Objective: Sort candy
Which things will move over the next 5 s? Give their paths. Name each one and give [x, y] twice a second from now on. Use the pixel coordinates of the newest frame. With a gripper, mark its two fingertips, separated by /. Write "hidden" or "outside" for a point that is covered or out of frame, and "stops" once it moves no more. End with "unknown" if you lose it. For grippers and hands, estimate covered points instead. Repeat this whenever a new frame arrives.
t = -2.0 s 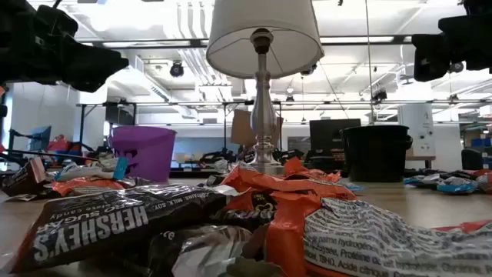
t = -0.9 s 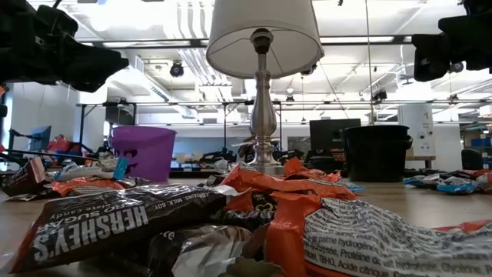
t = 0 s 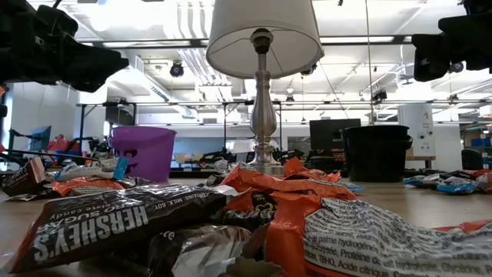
robot's left gripper: [128, 63]/[121, 58] [128, 63]/[121, 58] [128, 63]/[121, 58] [128, 63]/[121, 58] [128, 62]/[122, 60] [128, 64]/[122, 58] [129, 62]/[123, 55] [130, 62]/[124, 56] [135, 74]/[133, 66] [133, 70]/[130, 61] [135, 66]/[134, 56]
robot's right gripper: [437, 47]/[412, 57] [436, 48]/[411, 58] [427, 51]/[405, 60] [424, 47]/[403, 58] [406, 48]/[392, 64] [392, 57]/[385, 73] [384, 65]/[382, 79] stops

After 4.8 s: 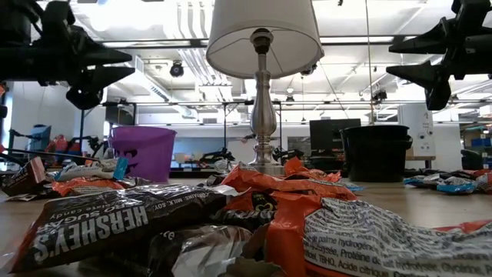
robot's left gripper: [135, 69]/[133, 59] [133, 61]/[132, 50] [131, 28]/[130, 17] [142, 31]/[145, 23] outside outside outside outside [125, 1]/outside [109, 3]/outside [107, 5]/outside
robot's right gripper: [384, 64]/[383, 80] [384, 61]/[382, 76] [383, 41]/[380, 58] [367, 25]/[366, 39] [361, 13]/[364, 26] outside/[364, 11] outside outside/[365, 7] [341, 15]/[341, 29] [309, 36]/[315, 47] [332, 98]/[339, 102]

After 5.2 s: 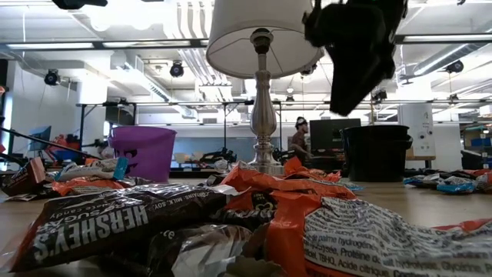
orange candy packet: [311, 173] [311, 173] [311, 173] [312, 178] [312, 179] [309, 168] [288, 110] [269, 56] [254, 22] [244, 1] [240, 1]
blue and white candy bar: [338, 186] [338, 186] [338, 186] [345, 186] [349, 186] stops
robot's left gripper: [107, 5]/outside [105, 6]/outside [101, 4]/outside [101, 4]/outside [101, 4]/outside [101, 4]/outside [102, 3]/outside [125, 7]/outside [147, 2]/outside outside outside
robot's right gripper: [335, 121]/[342, 123] [310, 154]/[319, 154] [306, 168]/[314, 166] [311, 189]/[318, 186] [316, 186]/[316, 186] [317, 182]/[317, 182] [303, 131]/[303, 131] [261, 58]/[261, 58] [245, 19]/[245, 19] [230, 2]/[230, 2] [228, 3]/[228, 3]

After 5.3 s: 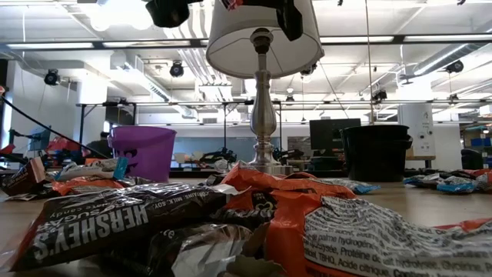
orange candy packet: [237, 1] [235, 1] [227, 1] [218, 1] [211, 0] [208, 0] hidden hidden hidden [78, 13] [109, 40]
robot's left gripper: outside [220, 0]/outside [226, 2]/outside outside outside outside outside [156, 36]/[156, 36] [110, 32]/[110, 32] [74, 2]/[74, 1] [126, 51]/[126, 51]
robot's right gripper: [228, 3]/[228, 3] [228, 4]/[228, 4] [228, 2]/[228, 2] outside outside outside outside outside/[260, 7] [275, 11]/[278, 27] [279, 20]/[282, 36] [276, 25]/[280, 39]

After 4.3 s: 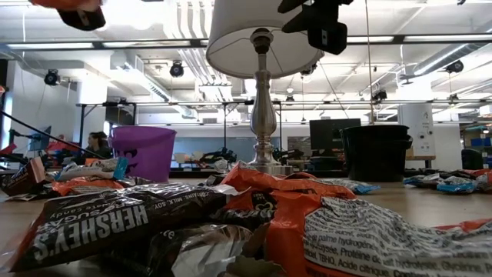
orange candy packet: [66, 2] [96, 29] [127, 56] hidden hidden hidden hidden hidden hidden hidden hidden
blue and white candy bar: [349, 186] [349, 186] [349, 186] [349, 186] [349, 186] [349, 186] [349, 186] [349, 186] [353, 185] [357, 184] [369, 174]
robot's left gripper: outside [119, 40]/[119, 40] [137, 63]/[137, 62] [150, 89]/[151, 88] [145, 89]/[145, 87] [135, 68]/[134, 64] [129, 50]/[127, 45] stops
robot's right gripper: [280, 18]/[283, 34] [279, 21]/[282, 36] [275, 27]/[280, 41] [276, 26]/[280, 40] [276, 27]/[281, 41] [312, 59]/[319, 70] [326, 108]/[333, 114] [336, 162]/[344, 165] [348, 192]/[356, 192] [366, 193]/[366, 193] [363, 151]/[363, 151]

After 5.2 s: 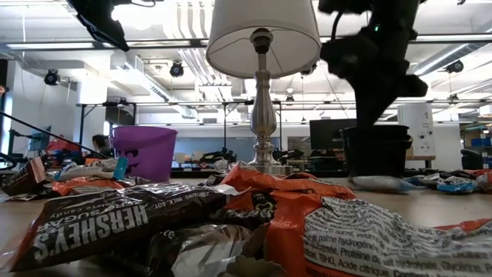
blue and white candy bar: [384, 184] [387, 185] [389, 185] [389, 185] [391, 182] [392, 178] [362, 110] [367, 91] [372, 103] [370, 106] hidden
robot's right gripper: [362, 132]/[362, 132] [365, 151]/[367, 152] [379, 166]/[389, 167] [380, 174]/[391, 175] [385, 191]/[395, 192] [388, 184]/[388, 184] [362, 110]/[363, 110] [358, 88]/[358, 88] [369, 108]/[369, 108] [364, 107]/[367, 107] [362, 106]/[369, 106]

